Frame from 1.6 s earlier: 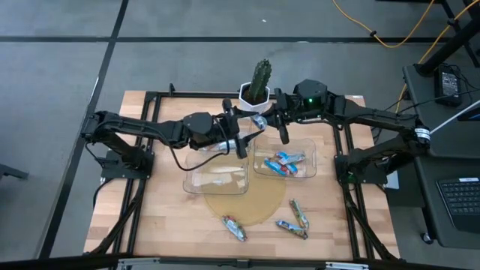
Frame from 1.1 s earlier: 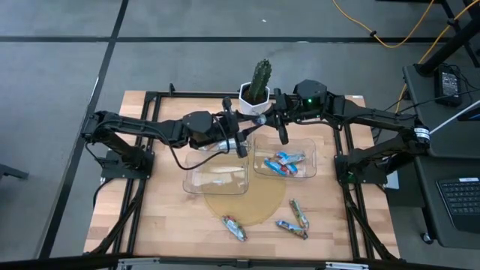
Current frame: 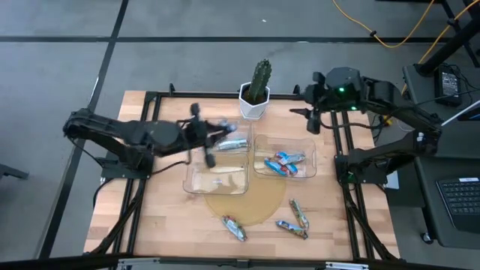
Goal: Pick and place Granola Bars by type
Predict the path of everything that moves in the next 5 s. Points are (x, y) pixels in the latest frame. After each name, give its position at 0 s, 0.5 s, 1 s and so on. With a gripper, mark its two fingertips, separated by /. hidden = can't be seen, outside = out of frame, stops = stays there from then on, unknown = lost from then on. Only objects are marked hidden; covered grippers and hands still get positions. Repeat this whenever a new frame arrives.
blue and purple granola bar: (229, 127) (221, 149) (213, 172) (208, 178) (211, 178) (213, 181) stops
robot's left gripper: (233, 127)/(233, 128) (215, 151)/(215, 152) (215, 173)/(215, 174) (208, 178)/(208, 178) (211, 175)/(211, 176) (210, 172)/(212, 178) (223, 175)/(222, 182) (215, 191)/(211, 199) (213, 208)/(208, 216) (219, 208)/(215, 215) (226, 218)/(222, 227)
robot's right gripper: (290, 111)/(292, 101) (298, 107)/(299, 97) (297, 110)/(298, 99) (297, 110)/(299, 100) (297, 110)/(299, 100) (297, 110)/(299, 100) (299, 113)/(301, 103) (304, 121)/(305, 111) (303, 128)/(304, 119) (303, 130)/(303, 120) (307, 137)/(305, 127)

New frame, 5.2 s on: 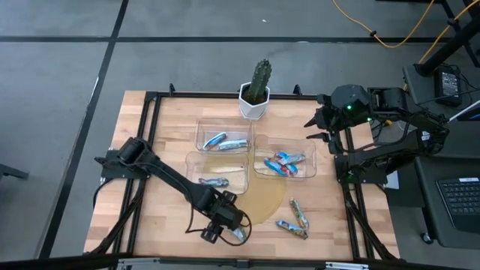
blue and red granola bar: (234, 228) (234, 228) (234, 228) (234, 228) hidden hidden hidden hidden hidden (264, 140) (266, 130)
robot's left gripper: (228, 218)/(223, 228) (230, 214)/(225, 224) (233, 216)/(231, 221) (234, 222)/(232, 226) (238, 217)/(231, 227) (237, 216)/(231, 225) (234, 222)/(233, 223) (247, 196)/(247, 196) (257, 159)/(257, 160) (254, 131)/(254, 132) (253, 119)/(253, 120)
robot's right gripper: (307, 138)/(305, 128) (309, 141)/(307, 131) (310, 142)/(307, 132) (310, 142)/(307, 132) (310, 142)/(307, 132) (310, 142)/(307, 132) (310, 142)/(307, 132) (310, 142)/(307, 132) (310, 138)/(308, 128) (289, 139)/(287, 128) (276, 133)/(277, 115)

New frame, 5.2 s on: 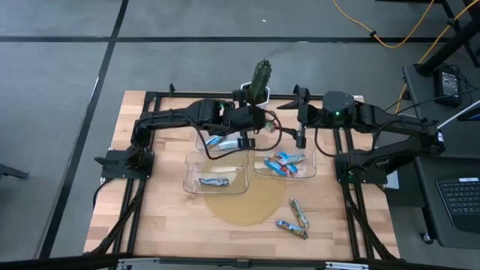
blue and red granola bar: (268, 124) (271, 116) (275, 117) (276, 116) (282, 119) (287, 121) (293, 124) (284, 134) (276, 144) (272, 148) (271, 149)
robot's left gripper: (256, 116)/(256, 116) (259, 108)/(259, 108) (264, 110)/(264, 111) (264, 109)/(264, 110) (259, 105)/(260, 109) (238, 91)/(240, 97) (241, 97)/(243, 103) stops
robot's right gripper: (275, 128)/(277, 109) (273, 130)/(275, 111) (273, 124)/(276, 106) (274, 119)/(275, 112) (274, 117)/(275, 113) (288, 118)/(288, 114) (299, 129)/(300, 125) (286, 142)/(287, 138) (277, 152)/(277, 149) stops

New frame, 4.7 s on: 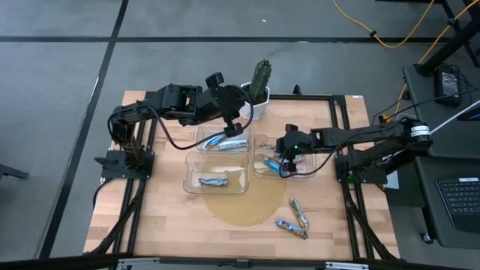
robot's right gripper: (276, 151)/(276, 148) (275, 151)/(276, 148) (275, 154)/(276, 146) (282, 158)/(281, 149) (306, 176)/(306, 167) (306, 194)/(306, 186) (300, 198)/(303, 190) (293, 205)/(301, 196) (291, 207)/(300, 198) (288, 206)/(296, 198) (290, 203)/(293, 200)

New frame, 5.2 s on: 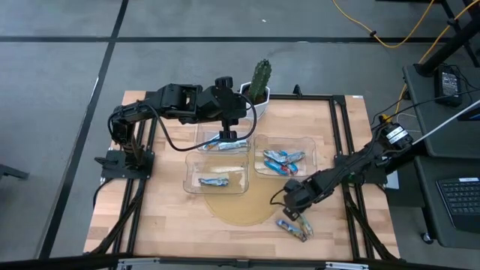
blue and tan granola bar: (303, 221) (309, 220) (314, 175) (308, 142) (300, 127) (296, 123) (295, 122) (291, 123) (285, 123) stops
robot's left gripper: (245, 106)/(245, 112) (245, 107)/(245, 112) (247, 113)/(247, 119) (255, 127)/(256, 132) (279, 121)/(280, 127) (283, 115)/(286, 129) stops
robot's right gripper: (295, 208)/(296, 207) (302, 205)/(302, 205) (311, 163)/(311, 163) (310, 130)/(310, 130) (299, 114)/(299, 114) (297, 111)/(297, 111) (296, 111)/(296, 111) (293, 113)/(293, 112) (286, 116)/(286, 116) stops

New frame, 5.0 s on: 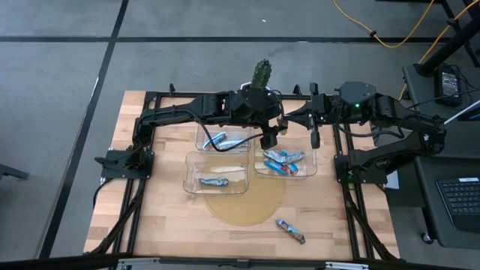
blue and tan granola bar: (282, 124) (281, 123) (278, 123) (276, 124) hidden hidden hidden hidden hidden (235, 143) (234, 143)
robot's left gripper: (283, 113)/(287, 128) (283, 114)/(286, 125) (285, 121)/(285, 122) (278, 125)/(278, 126) (263, 138)/(263, 140) (255, 143)/(255, 144) (230, 133)/(230, 134) (227, 128)/(227, 129) (224, 137)/(224, 138) (226, 135)/(228, 143) (230, 128)/(231, 136)
robot's right gripper: (284, 118)/(284, 117) (284, 118)/(284, 117) (284, 118)/(284, 116) (301, 107)/(302, 101) (306, 112)/(307, 107) (305, 111)/(306, 105) (298, 105)/(300, 99) (303, 111)/(304, 106) (304, 114)/(304, 108) (307, 119)/(308, 113) (319, 141)/(318, 135)

